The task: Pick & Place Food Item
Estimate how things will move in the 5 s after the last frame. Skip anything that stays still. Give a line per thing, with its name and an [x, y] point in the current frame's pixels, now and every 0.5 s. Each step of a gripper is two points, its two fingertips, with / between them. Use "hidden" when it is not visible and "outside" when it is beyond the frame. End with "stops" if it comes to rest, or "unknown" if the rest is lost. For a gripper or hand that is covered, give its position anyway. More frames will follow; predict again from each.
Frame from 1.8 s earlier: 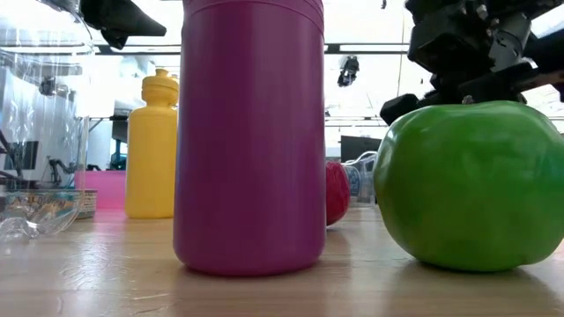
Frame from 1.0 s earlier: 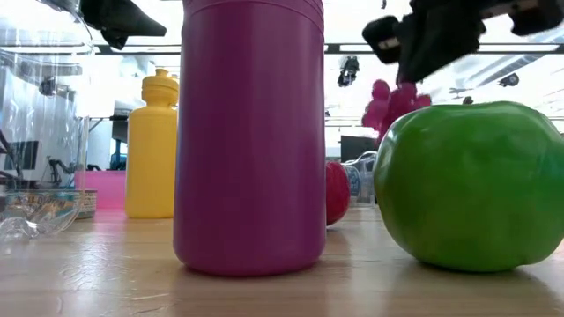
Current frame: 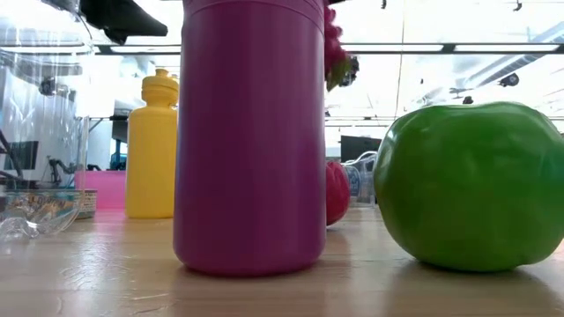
robot's left gripper: [167, 33]/[167, 30] [169, 29]/[172, 29] [192, 34]/[197, 34] [224, 42]/[228, 42] [240, 52]/[243, 53] [238, 57]/[241, 59] [238, 61]/[238, 62] [234, 63]/[234, 63] [234, 63]/[234, 63] [213, 80]/[213, 80] [166, 83]/[166, 83]
robot's right gripper: [319, 2]/[319, 2] [283, 11]/[283, 11] [257, 36]/[257, 36] [246, 43]/[246, 42] [246, 42]/[246, 42] [246, 42]/[245, 42] [245, 41]/[245, 41] [245, 41]/[245, 41] [245, 41]/[244, 39] [256, 40]/[254, 36] [279, 35]/[276, 33]

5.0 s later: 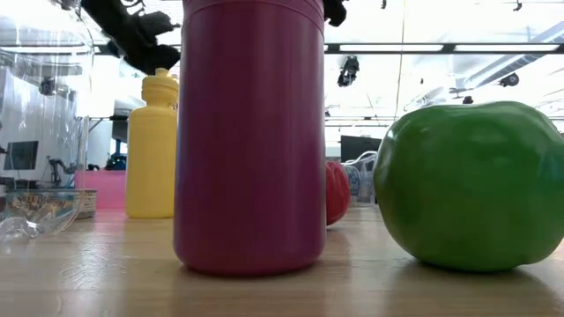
robot's left gripper: [166, 83]/[166, 83] [151, 108]/[151, 108] [169, 130]/[169, 130] [168, 149]/[168, 149] [160, 147]/[165, 149] [158, 138]/[166, 141] [147, 90]/[156, 91] [163, 70]/[165, 70] [174, 56]/[174, 56] [173, 33]/[173, 33] [172, 31]/[172, 31]
robot's right gripper: [279, 35]/[276, 33] [278, 37]/[275, 35] [278, 37]/[275, 35] [277, 37]/[275, 35] [277, 36]/[275, 35] [277, 36]/[275, 35] [279, 35]/[277, 35] [299, 28]/[299, 28] [326, 32]/[326, 32] [349, 1]/[349, 1] outside

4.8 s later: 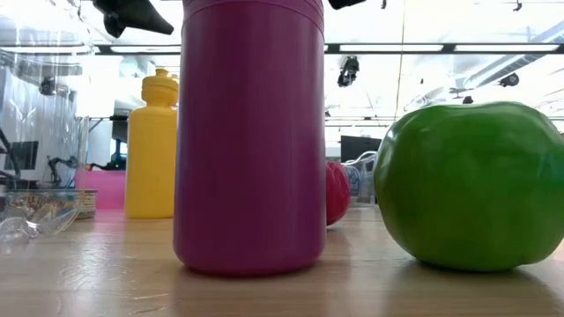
robot's right gripper: [350, 0]/[350, 0] [340, 1]/[333, 4] outside outside outside outside outside outside outside outside outside

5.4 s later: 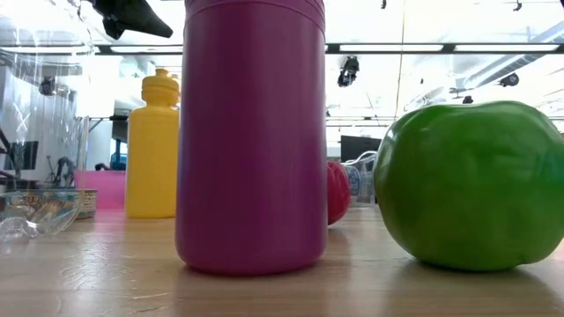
purple water bottle: [252, 119] [253, 119] [249, 119] [247, 119] [247, 119] [248, 119] [256, 64] [278, 33] [310, 24] [333, 28] [350, 42]

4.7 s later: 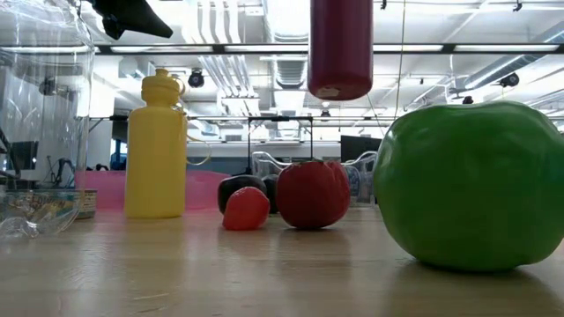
purple water bottle: [341, 32] [356, 49] [371, 67] [382, 83] [390, 95] [401, 107] [412, 125] [412, 135] [410, 144] [409, 148] [409, 150]
robot's right gripper: outside outside [376, 8]/[375, 12] [383, 31]/[384, 34] [389, 45]/[391, 47] [397, 58]/[400, 59] [406, 75]/[409, 75] [401, 84]/[404, 84] [402, 97]/[406, 96] [401, 102]/[404, 102] [399, 102]/[405, 101]

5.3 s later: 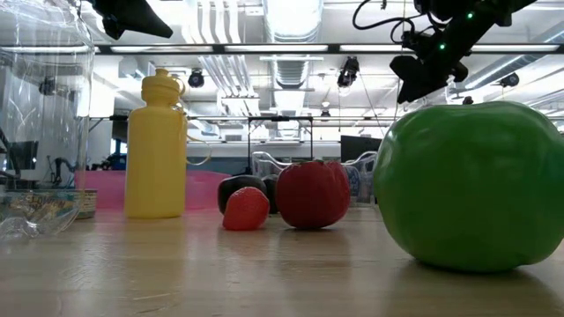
robot's left gripper: [171, 35]/[171, 35] [171, 35]/[171, 35] [171, 35]/[171, 35] [171, 35]/[171, 35] [171, 35]/[171, 35] [171, 35]/[171, 35] [171, 35]/[171, 35] [171, 38]/[171, 38] [175, 32]/[175, 31] outside [176, 7]/[176, 7]
robot's right gripper: [398, 102]/[407, 101] [401, 93]/[410, 92] [431, 104]/[435, 104] [436, 131]/[436, 131] [432, 141]/[432, 141] [417, 144]/[417, 144] [405, 140]/[405, 140] [397, 101]/[397, 101] [369, 67]/[369, 67] [365, 62]/[365, 62] [366, 64]/[366, 64]

